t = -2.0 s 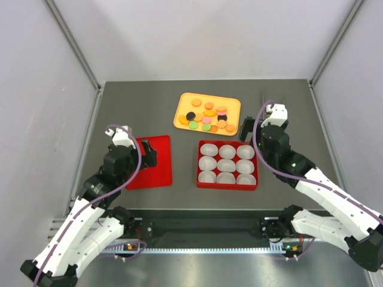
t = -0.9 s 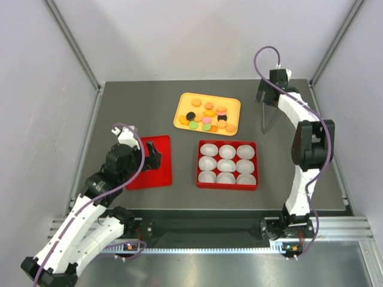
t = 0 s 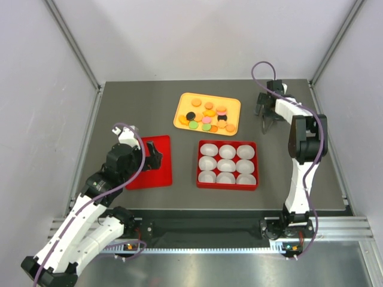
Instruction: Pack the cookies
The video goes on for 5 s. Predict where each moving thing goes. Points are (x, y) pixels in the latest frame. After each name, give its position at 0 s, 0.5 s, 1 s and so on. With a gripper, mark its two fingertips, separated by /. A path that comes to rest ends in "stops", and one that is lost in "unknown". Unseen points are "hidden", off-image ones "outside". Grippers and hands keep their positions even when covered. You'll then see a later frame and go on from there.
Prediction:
metal tongs: (269, 112) (268, 111) (271, 104) (269, 95) (240, 104) (228, 112) (225, 114) (225, 115) (226, 114) (229, 116) (226, 147)
round orange cookie: (221, 109) (221, 109) (221, 109) (221, 109) (221, 109) hidden hidden hidden hidden (222, 106) (214, 135)
robot's right gripper: (260, 116)/(278, 119) (260, 114)/(275, 117) (265, 112)/(274, 113) (265, 99)/(275, 101) (237, 107)/(246, 106) (224, 118)/(233, 117) (223, 119)/(232, 117) (224, 121)/(230, 120) (224, 117)/(230, 116) (230, 121)/(236, 120) (226, 153)/(232, 151)

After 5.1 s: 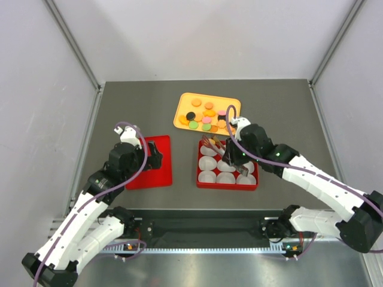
metal tongs: (226, 155) (223, 158) (221, 158) (229, 147) (234, 123) (229, 118) (228, 118) (230, 117) (239, 129) (242, 154) (243, 160)
round orange cookie: (212, 142) (213, 146) (210, 151) stops
pink cookie: (222, 112) (222, 112) (222, 112) (222, 112) (222, 112) (222, 112) (222, 112) (225, 110) (231, 115) (231, 140) (233, 147)
robot's right gripper: (224, 158)/(229, 156) (223, 163)/(229, 161) (220, 162)/(229, 160) (226, 152)/(233, 150) (230, 128)/(238, 127) (227, 121)/(236, 120) (228, 124)/(234, 124) (229, 119)/(235, 119) (241, 138)/(247, 137) (241, 160)/(247, 158) (243, 166)/(249, 165)

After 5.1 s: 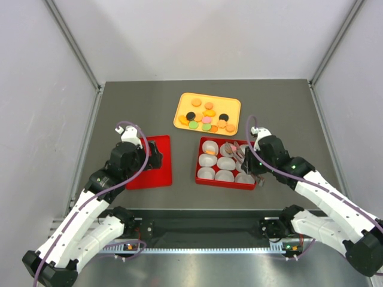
metal tongs: (243, 161) (244, 153) (242, 141) (234, 128) (230, 124) (230, 127) (229, 129) (229, 131) (232, 126) (239, 128) (254, 148)
flower-shaped orange cookie: (222, 124) (222, 124) (222, 124) (222, 124) (222, 124) (222, 124) (222, 124) (224, 124) (226, 118) (232, 117) (243, 133)
robot's right gripper: (243, 166)/(249, 165) (240, 165)/(249, 164) (240, 146)/(249, 144) (231, 126)/(239, 125) (228, 127)/(238, 125) (228, 133)/(238, 132) (227, 136)/(237, 134) (228, 136)/(236, 135) (230, 125)/(236, 124) (239, 129)/(245, 128) (255, 153)/(262, 152)

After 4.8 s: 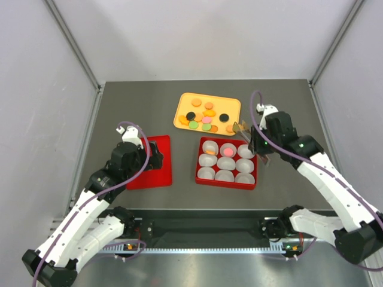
metal tongs: (251, 142) (259, 161) (259, 162) (256, 161) (254, 156) (233, 128) (228, 121) (228, 122) (231, 120) (233, 116) (234, 138)
flower-shaped orange cookie: (241, 127) (249, 148) (250, 151) (248, 154) stops
black cookie: (224, 117) (224, 117) (224, 117) (224, 117) (224, 117) (224, 117) (224, 117) (224, 117) (226, 113) (227, 108) (224, 125)
robot's right gripper: (251, 146)/(257, 145) (258, 166)/(265, 165) (258, 166)/(266, 165) (256, 164)/(266, 163) (254, 158)/(263, 157) (231, 133)/(240, 132) (228, 126)/(237, 124) (229, 128)/(235, 127) (230, 126)/(236, 126) (234, 120)/(240, 119) (233, 143)/(240, 142)

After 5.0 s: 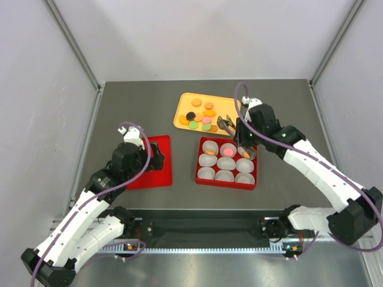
metal tongs: (235, 136) (223, 161) (223, 167) (222, 168) (222, 167) (225, 144) (228, 117) (224, 115) (219, 110) (216, 111) (215, 112)
black cookie: (226, 123) (213, 149) (212, 156) (208, 160) stops
robot's right gripper: (235, 139)/(241, 138) (223, 164)/(229, 162) (223, 171)/(229, 169) (221, 173)/(229, 171) (221, 172)/(229, 170) (222, 154)/(230, 152) (226, 121)/(235, 121) (222, 120)/(230, 119) (217, 115)/(225, 114) (215, 116)/(223, 114) (213, 117)/(221, 115)

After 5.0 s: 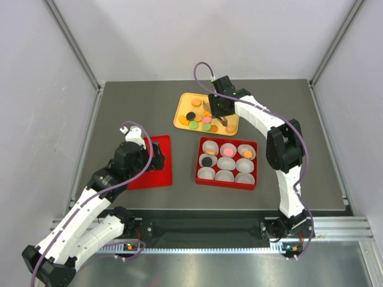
metal tongs: (215, 112) (216, 110) (225, 107) (234, 148) (240, 168) (240, 170) (227, 141) (213, 117) (204, 105) (202, 110) (202, 111)
small round orange cookie: (209, 105) (210, 104) (218, 97) (222, 135) (228, 157) (225, 162) stops
robot's right gripper: (213, 117)/(221, 115) (215, 115)/(220, 114) (222, 109)/(228, 108) (235, 152)/(241, 150) (241, 176)/(247, 174) (241, 176)/(249, 173) (228, 152)/(238, 150) (211, 121)/(220, 119) (202, 110)/(211, 108) (200, 117)/(208, 115) (201, 116)/(207, 115)

